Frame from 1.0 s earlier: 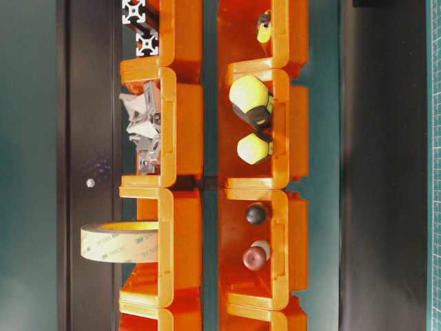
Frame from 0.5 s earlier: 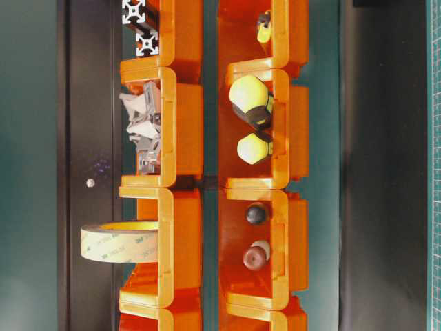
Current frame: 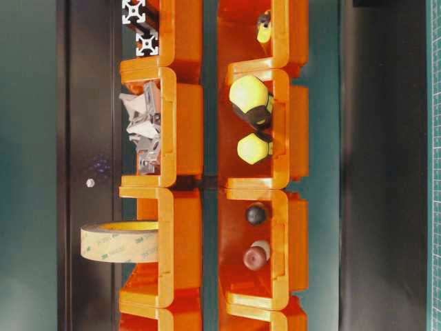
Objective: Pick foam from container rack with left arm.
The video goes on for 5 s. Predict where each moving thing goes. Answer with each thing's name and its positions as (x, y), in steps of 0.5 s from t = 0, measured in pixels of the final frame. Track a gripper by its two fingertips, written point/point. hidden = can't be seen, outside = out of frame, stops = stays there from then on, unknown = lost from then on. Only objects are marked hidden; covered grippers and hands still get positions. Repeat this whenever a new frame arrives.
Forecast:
roll of 3M foam tape: (129, 241) (129, 241) (129, 241) (117, 240) (53, 233) (24, 224) (146, 216) (310, 230) (403, 206) hidden hidden
black gripper: outside (6, 258)/(69, 285) (42, 230)/(93, 270) (72, 208)/(114, 258) outside outside (140, 234)/(142, 252) (296, 251)/(319, 273) (302, 248)/(326, 285) (300, 252)/(324, 299) (247, 247)/(255, 300)

